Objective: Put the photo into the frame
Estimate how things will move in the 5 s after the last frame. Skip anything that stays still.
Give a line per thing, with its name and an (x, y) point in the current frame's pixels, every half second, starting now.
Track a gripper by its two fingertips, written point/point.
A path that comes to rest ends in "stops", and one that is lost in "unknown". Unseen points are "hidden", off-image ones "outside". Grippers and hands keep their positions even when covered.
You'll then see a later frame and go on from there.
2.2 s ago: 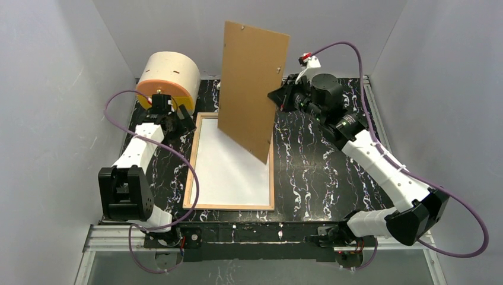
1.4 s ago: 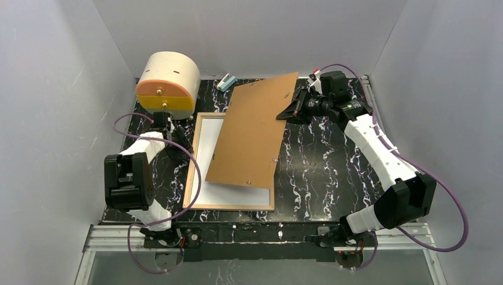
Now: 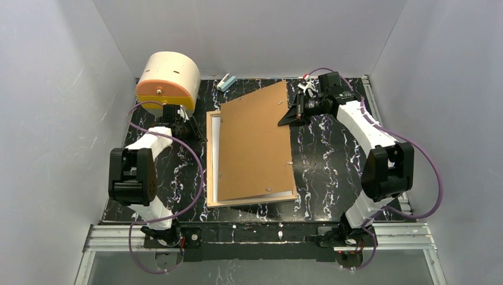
robot's right gripper: (278, 124)/(278, 124) (275, 129)/(275, 129) (273, 127)/(273, 127) (270, 129)/(270, 129) (270, 134)/(270, 134) (269, 132)/(269, 132) (269, 129)/(269, 129) (269, 128)/(269, 128) (270, 132)/(270, 132) stops

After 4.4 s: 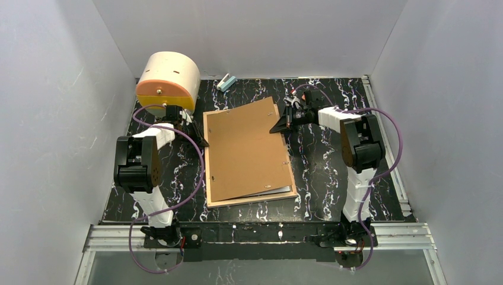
robot's right gripper: (271, 132)/(271, 132) (270, 132)/(271, 132) (269, 129)/(277, 133) (276, 128)/(287, 132) (283, 135)/(292, 138) (287, 151)/(288, 151) (285, 150)/(290, 152) (285, 164)/(288, 165) (283, 167)/(286, 169) (284, 151)/(290, 153) (288, 153)/(290, 154)

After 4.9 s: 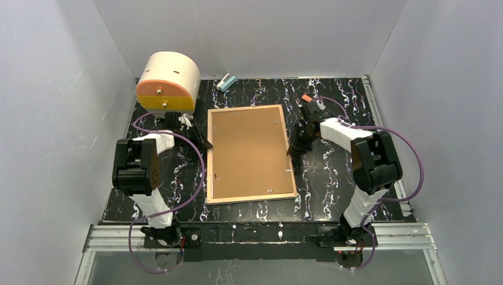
robot's right gripper: (287, 153)/(290, 154) (285, 152)/(290, 154) (288, 153)/(290, 154) (284, 147)/(289, 149) (283, 155)/(289, 157) (278, 159)/(282, 161) (281, 154)/(287, 156) (281, 167)/(287, 168) (283, 167)/(289, 168) (284, 170)/(290, 171) (282, 177)/(288, 179)

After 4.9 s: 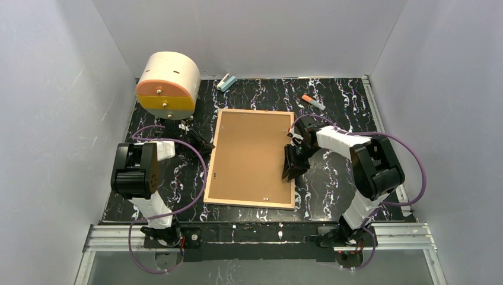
robot's left gripper: (212, 149)/(214, 146) (212, 147)/(213, 145) (212, 147)/(213, 146) (212, 147)/(213, 145) (211, 153)/(215, 148) (212, 154)/(215, 150) (208, 156)/(216, 147) (208, 166)/(217, 159) (212, 160)/(215, 158) (217, 163)/(220, 161) (217, 163)/(220, 161)
robot's right gripper: (282, 177)/(288, 179) (283, 178)/(289, 179) (281, 183)/(287, 185) (281, 180)/(287, 182) (280, 184)/(286, 185) (276, 193)/(281, 195) (281, 175)/(289, 177) (285, 186)/(294, 188) (284, 172)/(293, 174) (290, 164)/(301, 167) (295, 166)/(304, 170)

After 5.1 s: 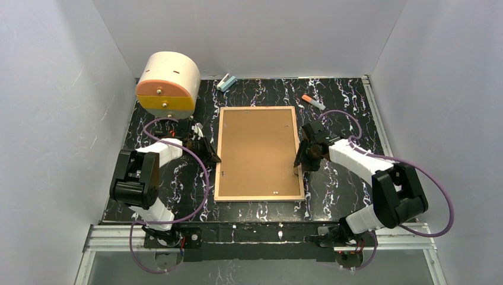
brown backing board: (259, 152) (260, 151) (261, 151) (262, 152) (264, 153) (265, 154) (265, 154) (266, 154) (267, 156) (267, 158) (267, 149)
wooden picture frame: (259, 152) (260, 151) (261, 151) (262, 152) (264, 153) (265, 154) (265, 154) (266, 154) (267, 156) (267, 158) (267, 149)
robot's left gripper: (217, 163)/(220, 161) (219, 163)/(222, 161) (219, 163)/(222, 161) (220, 163)/(223, 161) (222, 163)/(225, 160) (223, 163)/(225, 160) (223, 163)/(225, 160) (223, 163)/(225, 160) (224, 161)/(226, 158) (224, 156)/(226, 154) (230, 132)/(232, 130)
robot's right gripper: (295, 166)/(304, 169) (299, 173)/(307, 176) (299, 167)/(309, 171) (301, 169)/(306, 171) (302, 174)/(307, 175) (302, 174)/(310, 177) (304, 175)/(312, 177) (304, 175)/(312, 177) (302, 181)/(307, 182) (298, 186)/(304, 188) (279, 179)/(288, 185)

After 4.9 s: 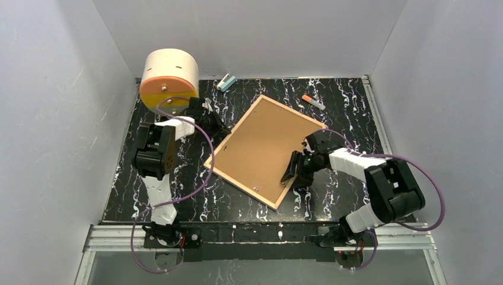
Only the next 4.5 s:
robot's left gripper: (230, 134)/(231, 133) (219, 142)/(232, 136) (204, 171)/(222, 161) (230, 188)/(245, 177) (242, 192)/(252, 184) (246, 192)/(252, 187) (248, 193)/(254, 188) (254, 196)/(259, 192) (248, 192)/(257, 186) (215, 161)/(234, 154)
robot's right gripper: (281, 180)/(291, 185) (285, 167)/(299, 173) (284, 165)/(293, 168) (281, 176)/(288, 178) (278, 182)/(285, 183) (277, 181)/(284, 182) (276, 181)/(282, 182) (273, 190)/(279, 191) (273, 174)/(280, 175) (272, 175)/(279, 177)

